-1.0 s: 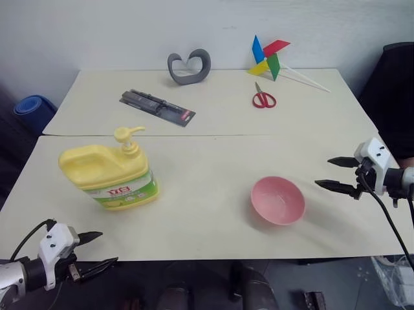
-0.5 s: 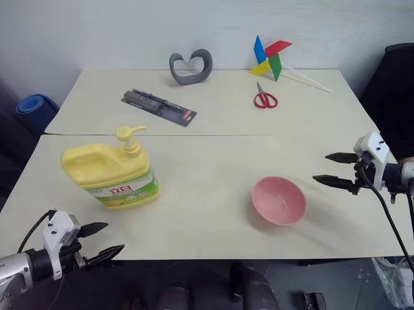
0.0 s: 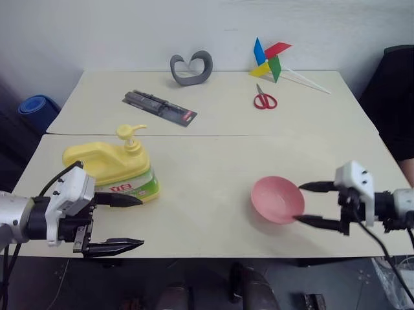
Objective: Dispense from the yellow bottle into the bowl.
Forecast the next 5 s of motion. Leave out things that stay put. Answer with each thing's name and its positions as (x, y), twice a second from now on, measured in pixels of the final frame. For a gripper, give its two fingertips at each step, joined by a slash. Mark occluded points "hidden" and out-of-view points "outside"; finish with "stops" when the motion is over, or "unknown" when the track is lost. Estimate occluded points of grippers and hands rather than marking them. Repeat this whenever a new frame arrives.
pink bowl: (278, 200) (275, 199) (278, 197) (283, 193) (228, 136) (171, 139) (138, 130) (127, 126) (130, 126) (130, 128) (131, 129)
left gripper: (143, 203)/(144, 242) (160, 201)/(156, 242) (167, 198)/(162, 238) (168, 191)/(166, 231) (109, 104)/(120, 138) (103, 101)/(103, 105) (96, 108)/(97, 112) (100, 119)/(102, 123) (109, 121)/(111, 125) (105, 124)/(106, 127) (101, 127)/(102, 130)
right gripper: (298, 187)/(292, 217) (280, 203)/(274, 224) (272, 211)/(268, 221) (274, 209)/(268, 214) (231, 152)/(224, 165) (183, 154)/(180, 167) (153, 146)/(151, 159) (143, 143)/(143, 156) (145, 143)/(146, 156) (146, 146)/(147, 158) (148, 148)/(148, 160)

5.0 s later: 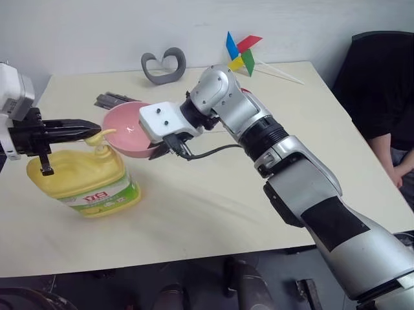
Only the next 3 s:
pink bowl: (131, 129) (124, 130) (127, 133) (126, 135) (124, 134) (158, 142) (201, 155)
left gripper: (101, 127)/(102, 130) (98, 130)/(100, 133) (102, 130)/(103, 133) (103, 133)/(104, 136) (114, 132)/(115, 135) (96, 138)/(98, 160) (72, 149)/(76, 195)
right gripper: (148, 148)/(148, 160) (142, 149)/(144, 161) (143, 150)/(144, 162) (142, 152)/(144, 165) (140, 152)/(142, 164) (169, 161)/(169, 171) (206, 172)/(204, 181)

